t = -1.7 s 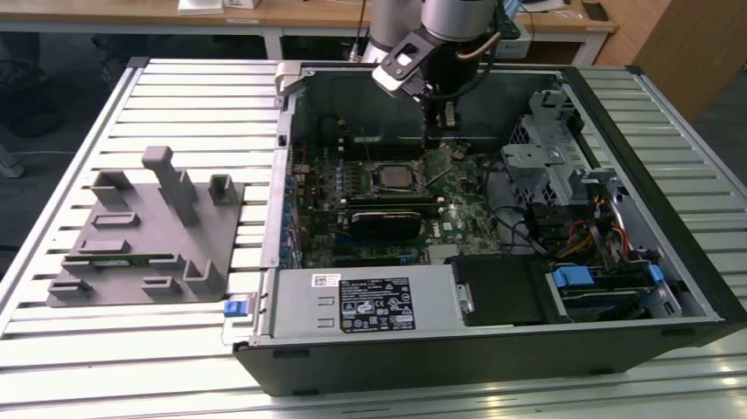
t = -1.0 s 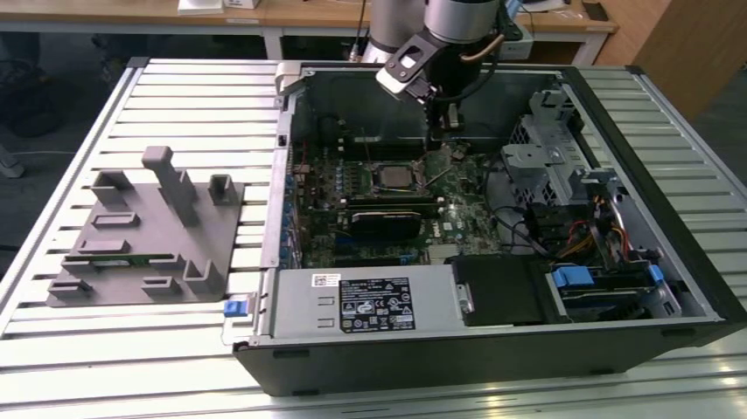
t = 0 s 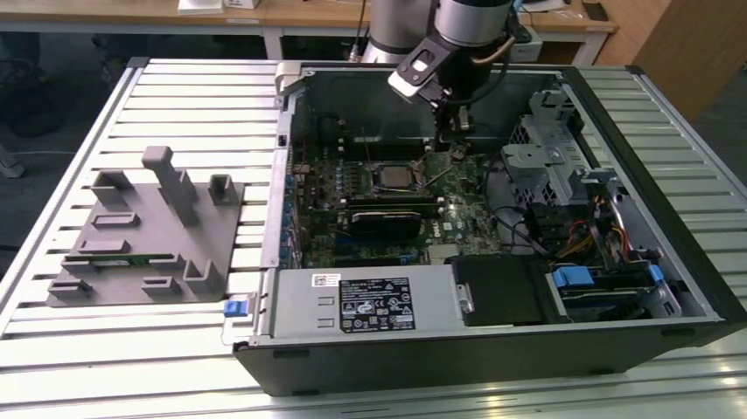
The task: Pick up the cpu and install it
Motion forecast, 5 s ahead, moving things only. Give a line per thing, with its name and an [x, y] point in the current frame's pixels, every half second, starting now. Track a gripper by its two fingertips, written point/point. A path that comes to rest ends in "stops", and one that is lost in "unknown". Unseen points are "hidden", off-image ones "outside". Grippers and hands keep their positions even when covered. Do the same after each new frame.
gripper: [440, 155]/[440, 155] [442, 156]/[441, 155] [444, 155]/[444, 155] [447, 156]/[447, 155] [448, 156]/[448, 156] [449, 156]/[449, 155] [450, 155]/[450, 155] [453, 155]/[453, 155] [455, 155]/[455, 154] stops

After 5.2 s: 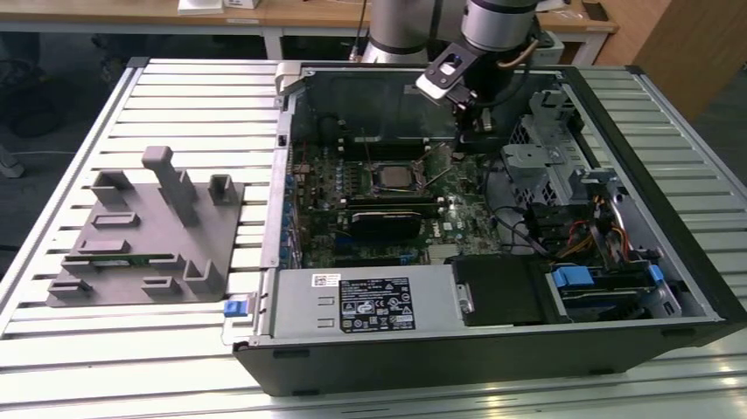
gripper: [460, 155]/[460, 154] [462, 155]/[461, 154] [463, 155]/[463, 155] [462, 157]/[462, 157] [461, 159]/[461, 159] [455, 160]/[455, 159] [448, 159]/[448, 159] [445, 159]/[445, 159] stops

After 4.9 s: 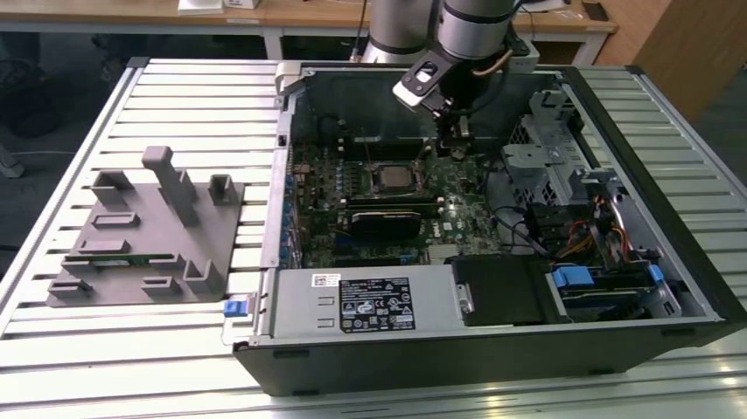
metal CPU socket load plate: [425, 161] [423, 160] [420, 160] [419, 159] [418, 159] [414, 163] [409, 167] [404, 171] [400, 175] stops
gripper: [441, 160]/[441, 159] [439, 160]/[439, 159] [435, 160]/[435, 159] [433, 160]/[433, 160] [432, 160]/[432, 160] [431, 160]/[431, 160] [429, 160]/[429, 160] [427, 160]/[427, 160] [424, 160]/[424, 160] stops

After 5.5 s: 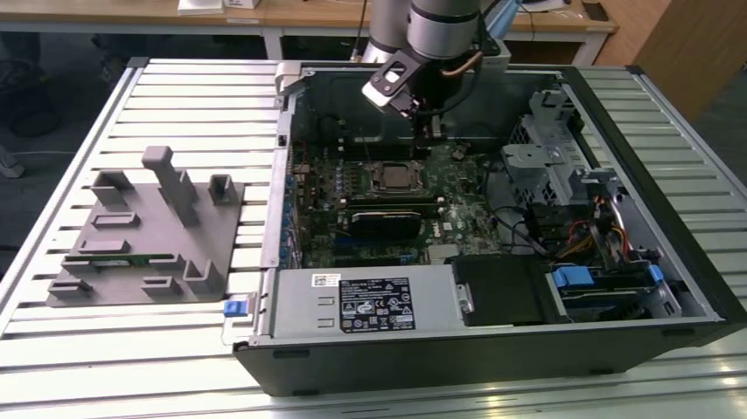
gripper: [418, 160]/[418, 160] [417, 161]/[417, 160] [412, 161]/[412, 161] [404, 162]/[404, 161] [403, 162]/[403, 162] [402, 164]/[402, 164] [402, 164]/[402, 164] [402, 164]/[402, 164] [400, 164]/[400, 164] stops

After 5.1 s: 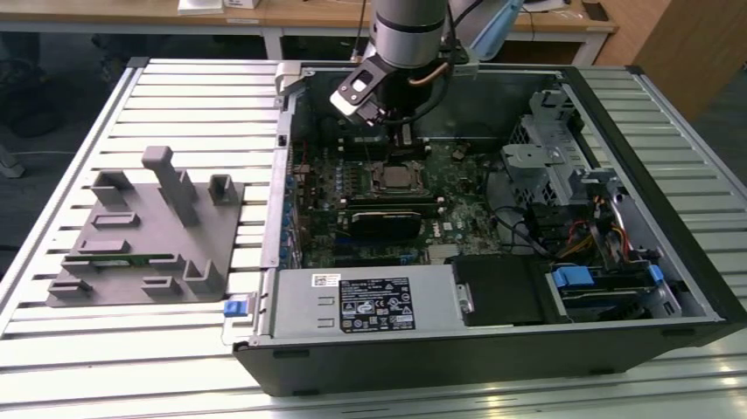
gripper: [394, 167]/[394, 167] [394, 169]/[394, 168] [394, 170]/[394, 169] [392, 173]/[392, 173] [391, 176]/[390, 175] stops

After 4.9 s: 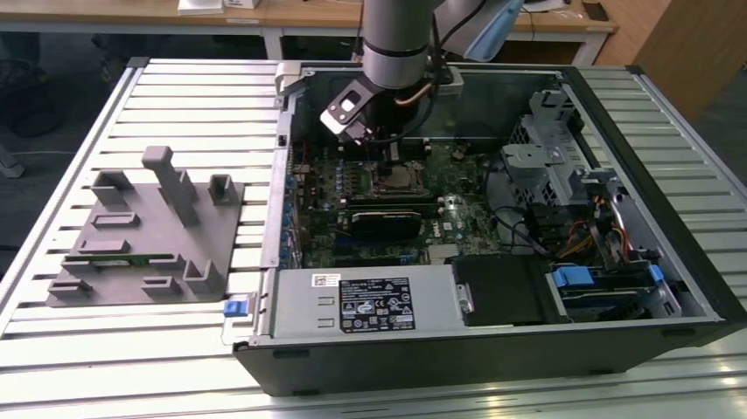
gripper: [386, 178]/[385, 178] [391, 178]/[391, 178] [395, 178]/[395, 178] [398, 178]/[398, 178] stops

